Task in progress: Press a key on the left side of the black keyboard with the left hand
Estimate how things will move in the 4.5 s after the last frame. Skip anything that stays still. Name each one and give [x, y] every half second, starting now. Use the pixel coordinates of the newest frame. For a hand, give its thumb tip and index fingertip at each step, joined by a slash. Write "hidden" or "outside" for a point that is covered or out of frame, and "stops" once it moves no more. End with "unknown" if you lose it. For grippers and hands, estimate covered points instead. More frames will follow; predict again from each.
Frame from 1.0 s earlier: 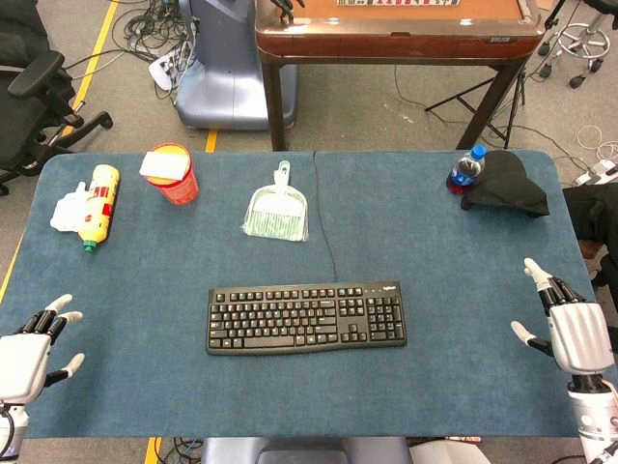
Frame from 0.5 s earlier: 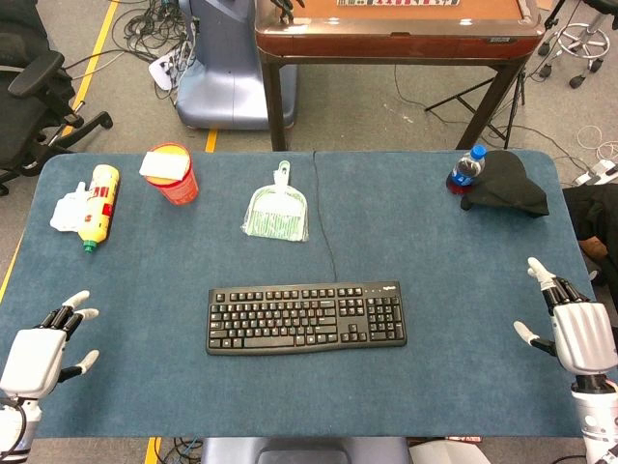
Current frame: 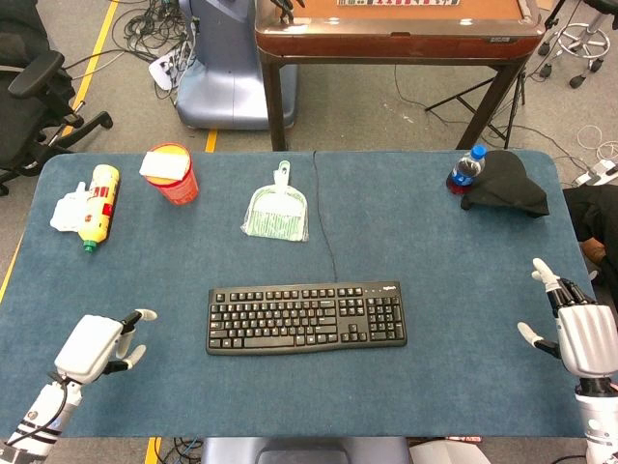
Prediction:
left robot hand: [143, 348]/[154, 316] [178, 353]/[194, 325] [196, 347]/[216, 319] [209, 344]/[228, 319] [211, 343]/[230, 318] [210, 342]/[228, 317] [208, 341]/[226, 317] [204, 340]/[220, 315] [169, 335]/[184, 305] [109, 341]/[119, 314]
right robot hand: [520, 325]/[536, 262] [519, 324]/[532, 261] [520, 324]/[535, 260] [521, 324]/[535, 260] [519, 324]/[532, 262] [519, 325]/[532, 262] [520, 325]/[533, 262] [521, 324]/[533, 262] [522, 326]/[532, 267] [526, 330]/[529, 285]

